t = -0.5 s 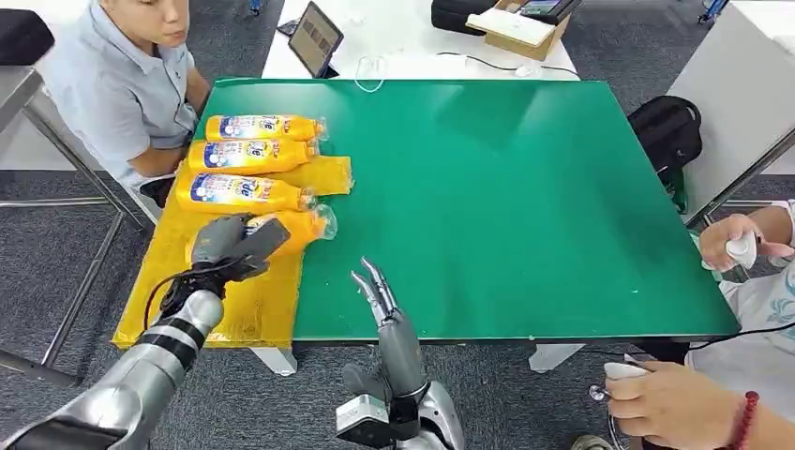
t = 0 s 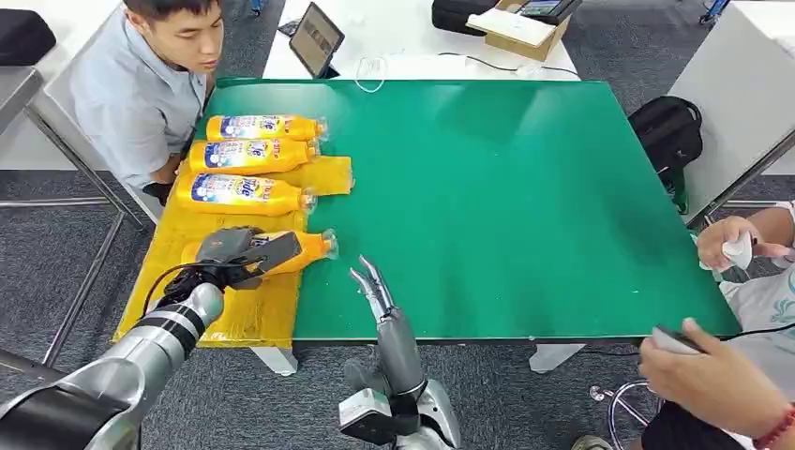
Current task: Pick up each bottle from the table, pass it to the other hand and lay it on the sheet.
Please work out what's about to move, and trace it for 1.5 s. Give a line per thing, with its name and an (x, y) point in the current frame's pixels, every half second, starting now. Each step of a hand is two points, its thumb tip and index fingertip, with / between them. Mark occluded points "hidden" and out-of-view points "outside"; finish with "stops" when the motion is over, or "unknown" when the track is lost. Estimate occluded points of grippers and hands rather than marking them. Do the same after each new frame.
left robot hand: (267, 277)/(296, 242) (306, 277)/(304, 211) (299, 266)/(263, 208) (292, 255)/(222, 205)
right robot hand: (350, 362)/(360, 257) (349, 368)/(358, 256) (403, 321)/(457, 237) (458, 274)/(555, 218)
operator's left hand with red bracelet: (687, 323)/(645, 344) (748, 334)/(713, 363) (736, 333)/(700, 354) (724, 331)/(687, 344)
operator's right hand: (757, 249)/(728, 234) (752, 246)/(724, 234) (731, 243)/(704, 230) (710, 239)/(684, 225)

